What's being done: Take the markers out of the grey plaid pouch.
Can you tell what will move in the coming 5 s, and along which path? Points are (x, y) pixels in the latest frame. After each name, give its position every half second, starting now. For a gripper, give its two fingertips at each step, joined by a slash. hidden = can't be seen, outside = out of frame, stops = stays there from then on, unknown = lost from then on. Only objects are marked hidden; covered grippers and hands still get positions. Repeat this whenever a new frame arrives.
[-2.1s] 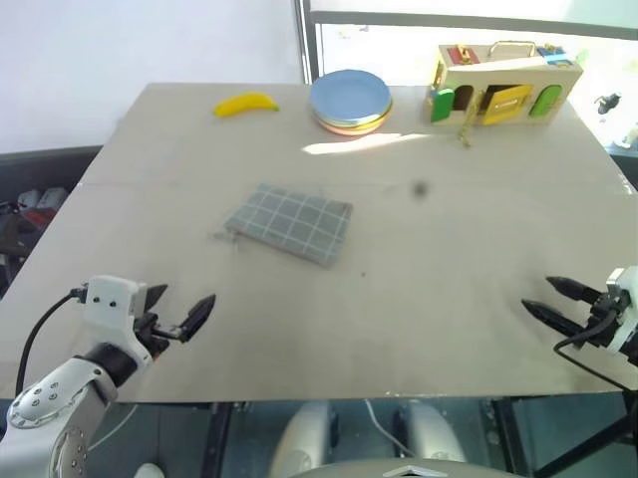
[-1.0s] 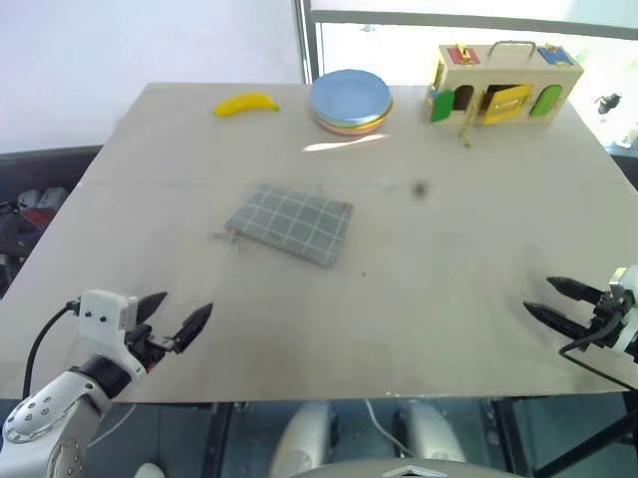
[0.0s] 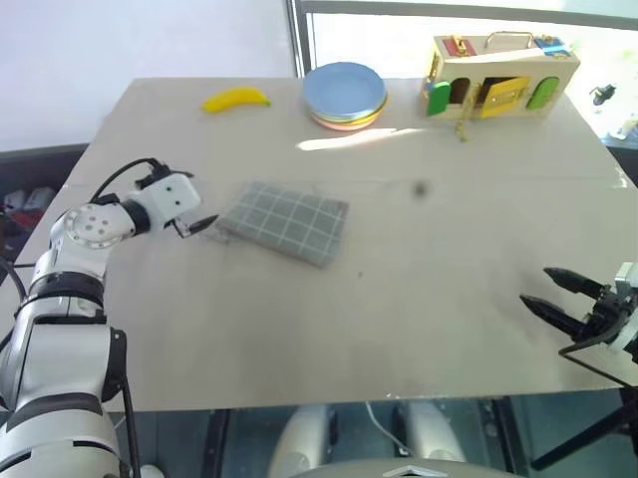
grey plaid pouch: (286, 223) (296, 222) (327, 224) (374, 243) (412, 272) (427, 287) (427, 290) (434, 292) (446, 287) (451, 253) (424, 202)
left gripper: (193, 175)/(219, 215) (225, 183)/(228, 223) (271, 201)/(264, 226) (308, 223)/(304, 232) (339, 236)/(339, 255) (356, 229)/(362, 273) (358, 244)/(354, 288) (367, 252)/(359, 276) (386, 262)/(379, 268) (387, 228)/(381, 236) (361, 180)/(357, 189)
right gripper: (543, 269)/(519, 296) (551, 269)/(525, 293) (554, 266)/(526, 291) (549, 262)/(522, 288) (520, 250)/(495, 281) (463, 224)/(444, 273) (465, 246)/(453, 298) (478, 273)/(469, 325) (482, 271)/(471, 323) (479, 251)/(467, 303) (464, 207)/(441, 257)

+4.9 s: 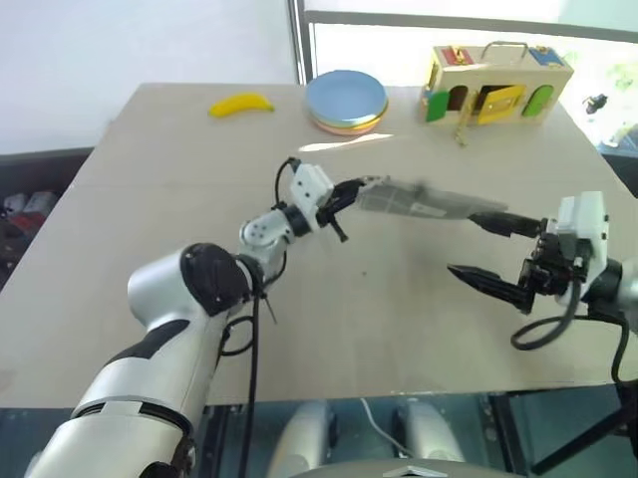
grey plaid pouch: (427, 199) (379, 167) (334, 129) (372, 181) (397, 211) (400, 213) (397, 215) (393, 217) (388, 219) (393, 223) (402, 222)
left gripper: (365, 181)/(360, 189) (313, 155)/(314, 163) (269, 134)/(277, 139) (315, 170)/(320, 174) (354, 195)/(358, 198) (358, 196)/(362, 200) (353, 198)/(358, 202) (344, 207)/(349, 211) (336, 215)/(340, 219) (338, 221)/(343, 225) (346, 221)/(351, 225)
right gripper: (468, 216)/(447, 266) (447, 188)/(422, 238) (434, 182)/(410, 233) (431, 170)/(406, 223) (403, 166)/(382, 222) (382, 174)/(370, 194) (397, 169)/(391, 179) (424, 167)/(409, 187) (451, 165)/(427, 194) (426, 192)/(415, 207) (403, 208)/(401, 214)

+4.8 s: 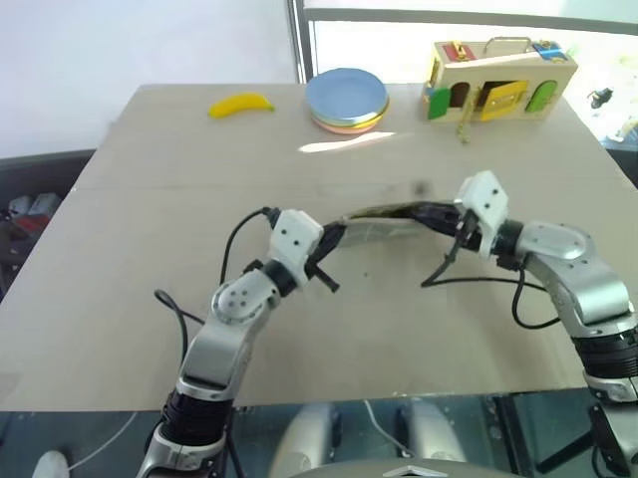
grey plaid pouch: (397, 224) (409, 219) (429, 223) (439, 240) stops
left gripper: (341, 222)/(346, 226) (354, 219)/(359, 224) (377, 229)/(382, 234) (389, 247)/(393, 252) (388, 256)/(392, 261) (387, 255)/(391, 260) (385, 252)/(389, 257) stops
right gripper: (411, 206)/(408, 212) (391, 210)/(390, 218) (401, 221)/(403, 230) (413, 240)/(416, 249) (413, 251)/(416, 259) (413, 247)/(415, 254) (426, 237)/(428, 248) (441, 232)/(446, 251) (433, 239)/(438, 261) (426, 239)/(432, 265) (427, 237)/(433, 265)

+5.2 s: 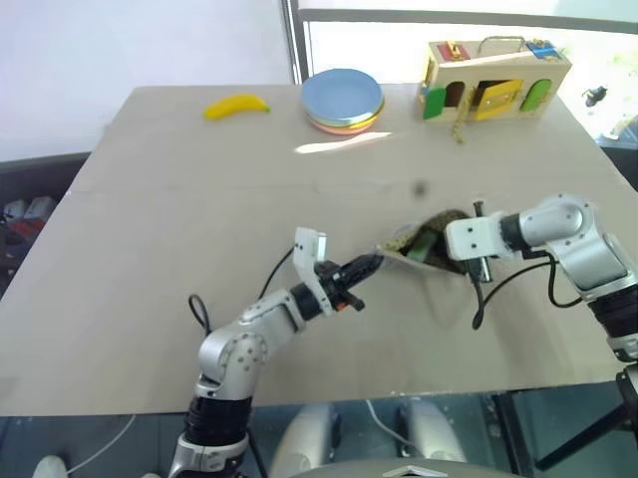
grey plaid pouch: (437, 244) (435, 239) (429, 234) (424, 233) (420, 232) (421, 248) (422, 259) stops
left gripper: (380, 253)/(384, 258) (379, 253)/(383, 258) (378, 252)/(382, 257) (380, 246)/(383, 251) (382, 239)/(385, 245) (376, 254)/(378, 260) (372, 266)/(375, 272) (373, 269)/(376, 275) stops
right gripper: (429, 237)/(435, 265) (400, 247)/(403, 253) (398, 244)/(401, 250) (409, 235)/(412, 246) (419, 227)/(424, 242) (423, 243)/(427, 254) (407, 259)/(411, 267) (401, 267)/(405, 274) (403, 267)/(408, 275) (417, 242)/(431, 270) (403, 261)/(407, 269)

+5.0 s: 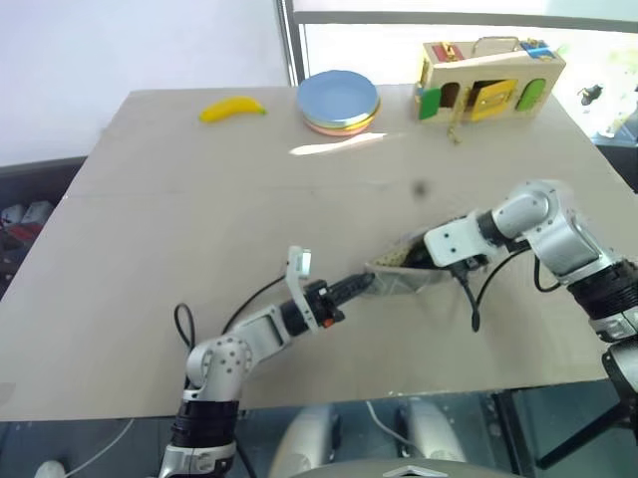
right gripper: (403, 261)/(407, 269) (403, 259)/(414, 277) (401, 261)/(411, 278) (398, 263)/(408, 278) (396, 264)/(405, 277) (395, 261)/(398, 269) (397, 262)/(397, 267) (397, 261)/(403, 272) (413, 251)/(417, 259) (405, 264)/(410, 273) (401, 266)/(409, 279)

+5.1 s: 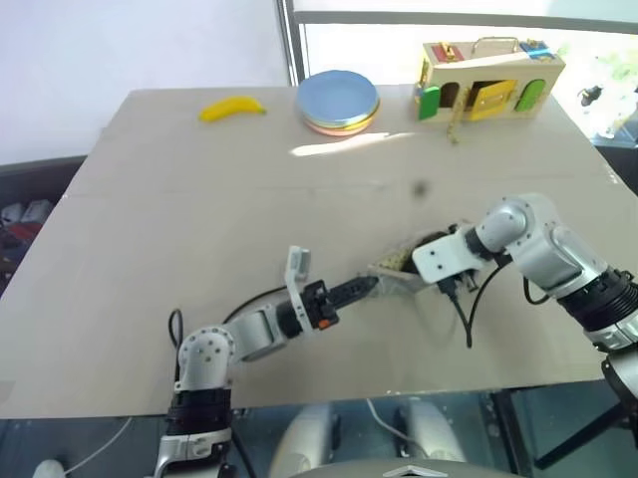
grey plaid pouch: (421, 262) (420, 260) (419, 258) (419, 256) (413, 252) (405, 246) (392, 240) (401, 259) (410, 257) (408, 251) (405, 252)
black marker with red cap: hidden hidden hidden (442, 250) (473, 242) (502, 242) (519, 272) (514, 281) (504, 291) (499, 291) (497, 290)
green marker: hidden hidden hidden hidden hidden hidden hidden (395, 260) (409, 263) hidden hidden
left gripper: (377, 276)/(379, 282) (376, 274)/(378, 280) (375, 272)/(377, 278) (374, 271)/(376, 277) (367, 268)/(370, 274) (358, 262)/(361, 268) (343, 254)/(346, 260) (343, 278)/(346, 284) (353, 279)/(356, 285) (355, 270)/(358, 276) (362, 269)/(365, 275)
right gripper: (401, 267)/(409, 280) (403, 260)/(407, 274) (407, 252)/(406, 266) (411, 246)/(406, 260) (472, 238)/(470, 252) (523, 240)/(523, 255) (529, 264)/(521, 285) (502, 217)/(491, 249) (448, 236)/(447, 248) (407, 245)/(412, 256) (393, 255)/(400, 265)

